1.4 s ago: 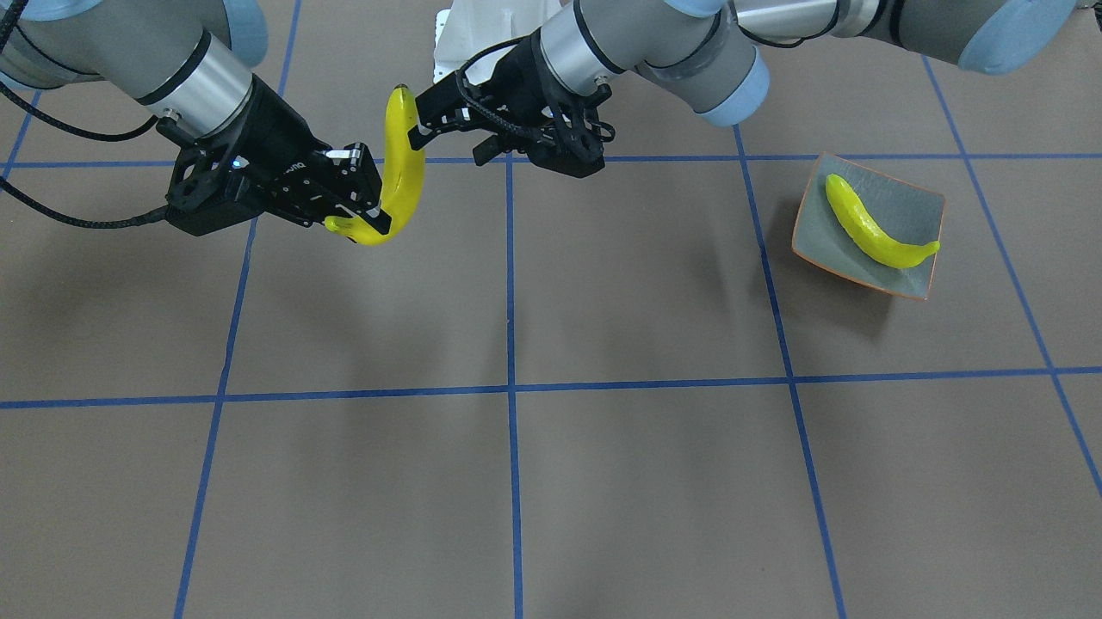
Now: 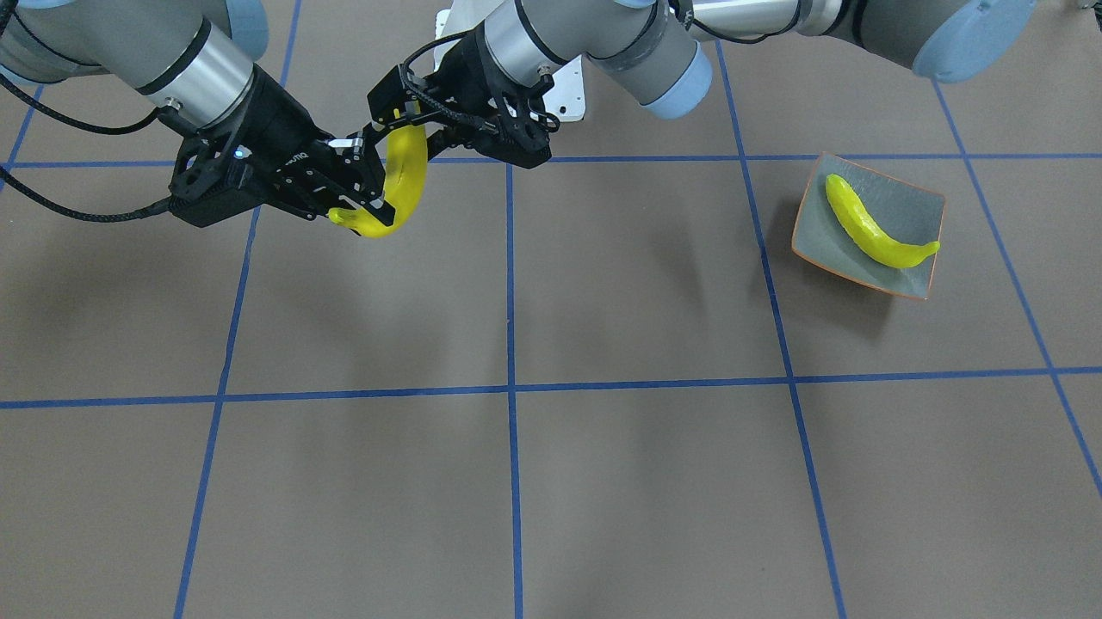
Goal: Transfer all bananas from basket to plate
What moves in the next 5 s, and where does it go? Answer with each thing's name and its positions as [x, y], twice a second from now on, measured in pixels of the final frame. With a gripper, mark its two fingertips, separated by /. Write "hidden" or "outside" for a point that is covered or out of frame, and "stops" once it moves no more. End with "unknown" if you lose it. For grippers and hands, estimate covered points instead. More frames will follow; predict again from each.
yellow banana: [399, 181] [404, 181] [409, 181] [458, 195] [572, 230] [682, 247] [792, 257] [835, 253] [848, 244] [861, 239] [874, 236]
robot's left gripper: [421, 155]/[366, 139] [405, 160]/[380, 153] [407, 162]/[383, 156] [432, 179]/[410, 175] [538, 218]/[522, 221] [704, 243]/[695, 250] [783, 251]/[779, 261] [823, 237]/[818, 247] [831, 229]/[825, 238] [835, 228]/[828, 238] [855, 209]/[840, 229]
robot's right gripper: [392, 222]/[369, 229] [393, 219]/[370, 227] [400, 213]/[353, 228] [379, 211]/[316, 229] [289, 237]/[230, 246] [233, 269]/[176, 269] [224, 282]/[167, 281] [222, 285]/[165, 283] stops

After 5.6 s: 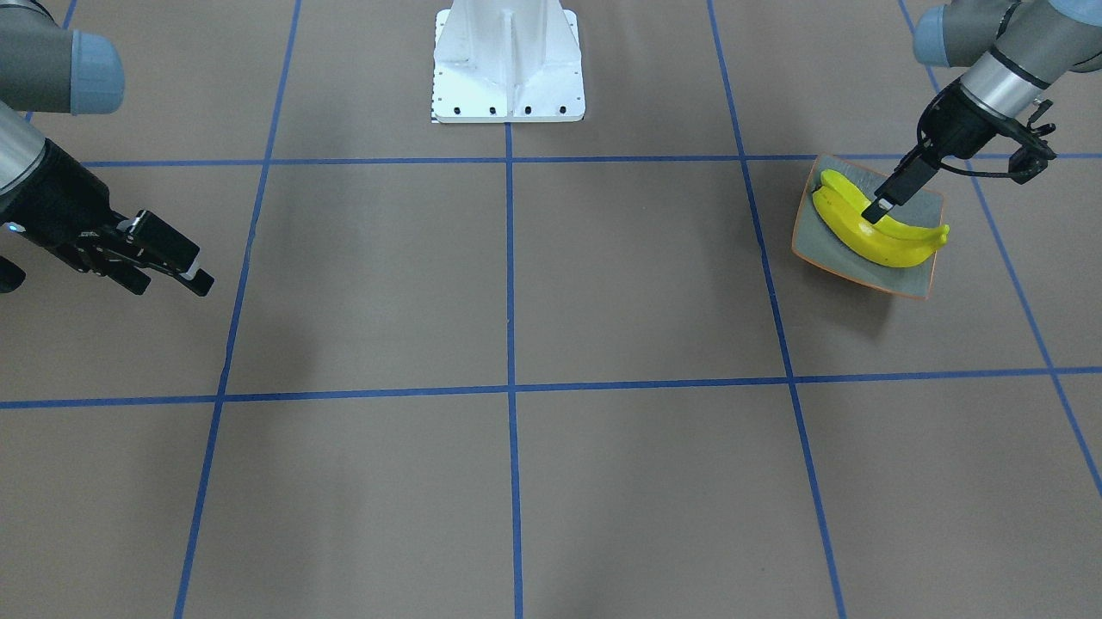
robot's left gripper: [877, 202]/[865, 221] [901, 223]/[877, 235] [887, 242]/[859, 256] [877, 248]/[847, 261] [870, 256]/[840, 268] [869, 263]/[838, 276] [870, 266]/[839, 279] [870, 268]/[840, 282] [871, 269]/[841, 284] [869, 272]/[839, 287] [869, 279]/[840, 293]
robot's right gripper: [208, 290]/[150, 289] [105, 305]/[38, 310] outside outside outside outside outside outside outside outside outside

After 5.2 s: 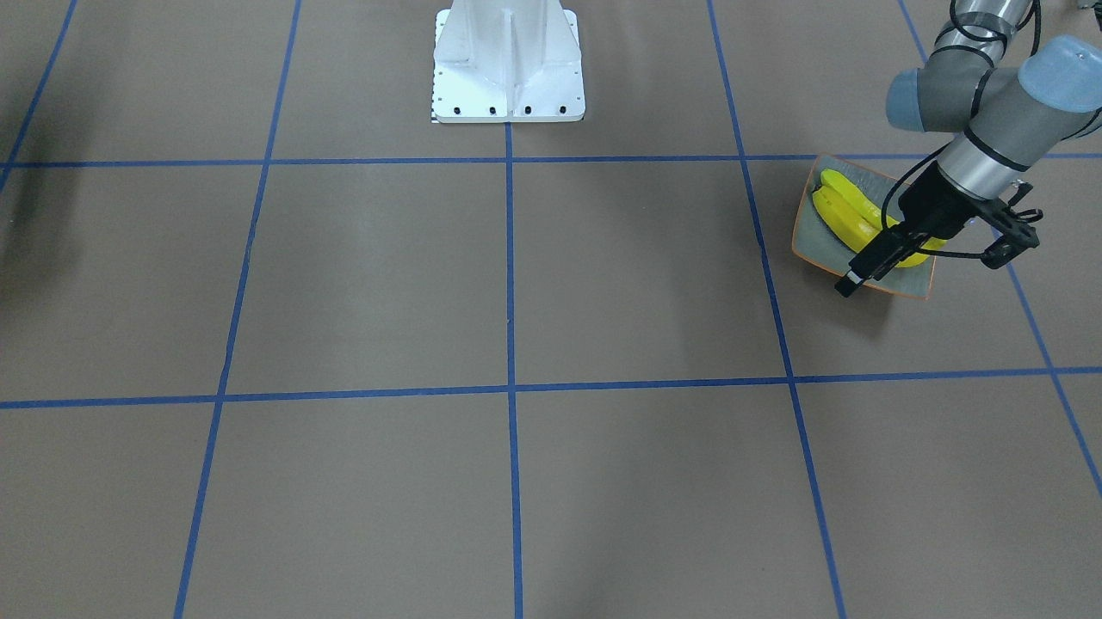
yellow banana: hidden hidden hidden hidden hidden hidden hidden [327, 322] [367, 312] [442, 294] [489, 265]
robot's left gripper: [869, 279]/[840, 294] [869, 279]/[839, 294] [869, 279]/[839, 294] [867, 280]/[837, 294] [866, 281]/[836, 295] [856, 284]/[825, 297] [835, 290]/[803, 302] [820, 311]/[787, 323] [790, 327]/[756, 341] [703, 311]/[663, 318] [634, 276]/[589, 266]
robot's right gripper: outside outside outside outside outside outside [141, 308]/[105, 320] [312, 288]/[278, 296] [409, 268]/[377, 273] [470, 253]/[439, 263] [515, 229]/[487, 242]

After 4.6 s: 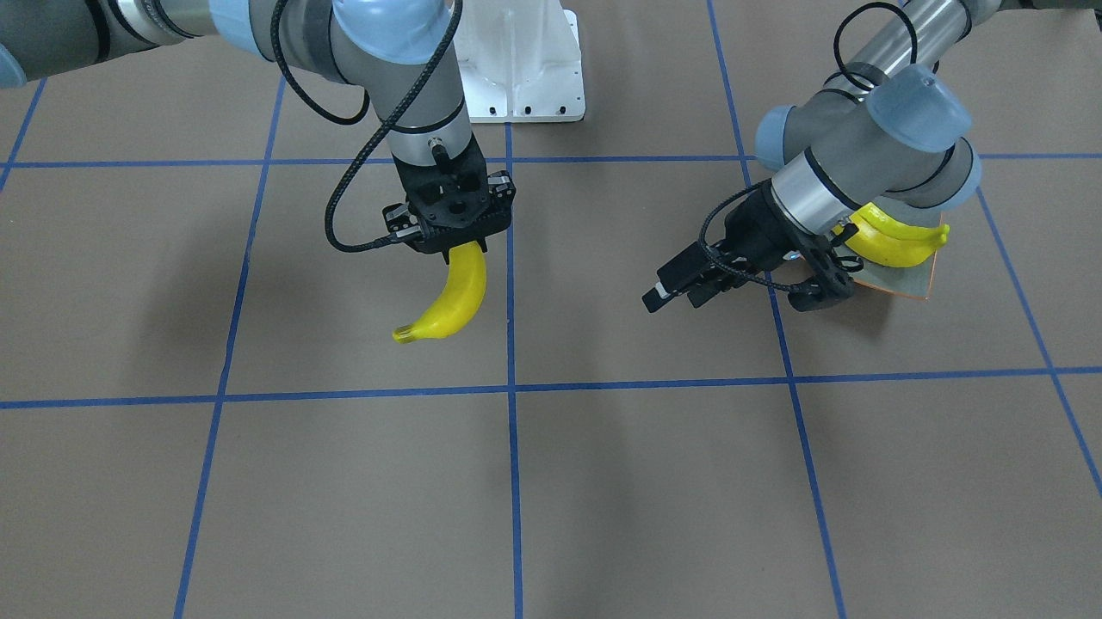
yellow banana: [456, 291] [496, 259] [527, 234] [533, 229] [539, 224] stops
robot's left gripper: [691, 306]/[650, 309] [623, 271]/[576, 259] [597, 255]/[549, 237] [592, 250]/[544, 230] [584, 245]/[536, 225] [569, 235]/[523, 213] [555, 227]/[516, 208] [547, 221]/[512, 203] stops
robot's right gripper: [479, 249]/[449, 259] [520, 224]/[492, 237] [542, 187]/[516, 204] [546, 181]/[521, 199] [550, 180]/[525, 200] [550, 180]/[526, 199] [551, 178]/[527, 198] [551, 178]/[527, 197] [550, 178]/[526, 197] [551, 177]/[527, 197] [559, 158]/[505, 203]

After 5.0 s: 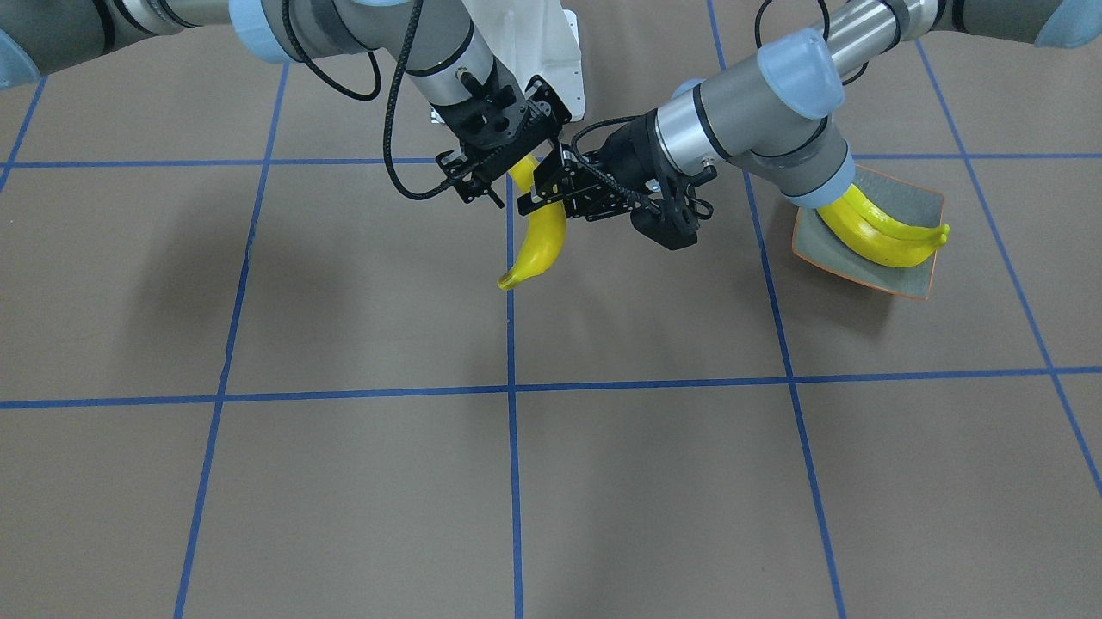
yellow banana: [542, 225] [554, 239] [566, 252] [654, 249] [773, 238] [893, 227] [929, 237] [949, 252] [958, 245] [964, 233] [966, 223]
robot's left gripper: [540, 221]/[518, 210] [545, 233]/[524, 224] [558, 251]/[538, 244] [615, 258]/[598, 256] [768, 243]/[755, 243] [892, 233]/[880, 227] [910, 227]/[897, 218] [934, 255]/[917, 246] [986, 257]/[956, 249] [1006, 228]/[972, 226] [979, 217]/[945, 216]
robot's right gripper: [558, 158]/[504, 202] [542, 136]/[487, 185] [499, 140]/[440, 186] [409, 196]/[341, 226] [364, 230]/[293, 251] [352, 249]/[280, 267] [351, 255]/[279, 272] [351, 258]/[279, 274] stops

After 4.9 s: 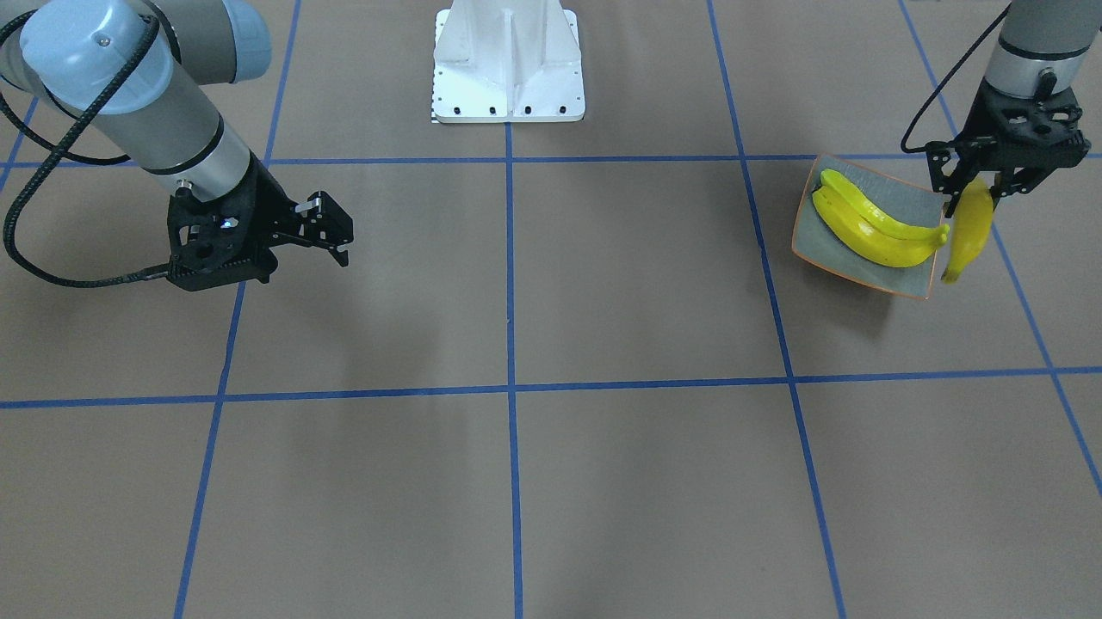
yellow banana: [969, 224] [955, 223] [938, 221] [914, 219] [889, 217] [877, 212] [865, 212] [862, 213] [874, 212] stops
robot's left gripper: [984, 217]/[950, 216] [977, 217]/[942, 217] [963, 219]/[930, 219] [933, 216]/[903, 217] [914, 213]/[886, 214] [900, 212]/[873, 212] [889, 213]/[862, 213] [892, 207]/[837, 206] [885, 203]/[824, 202] [858, 196]/[795, 191] [804, 198]/[738, 188]
robot's right gripper: [345, 262]/[273, 277] [344, 262]/[272, 278] [342, 263]/[270, 278] [334, 268]/[264, 286] [331, 272]/[262, 289] [329, 273]/[260, 289] [327, 273]/[259, 290] [327, 273]/[258, 290] [326, 273]/[257, 290] [314, 277]/[245, 293] [231, 294]/[158, 310]

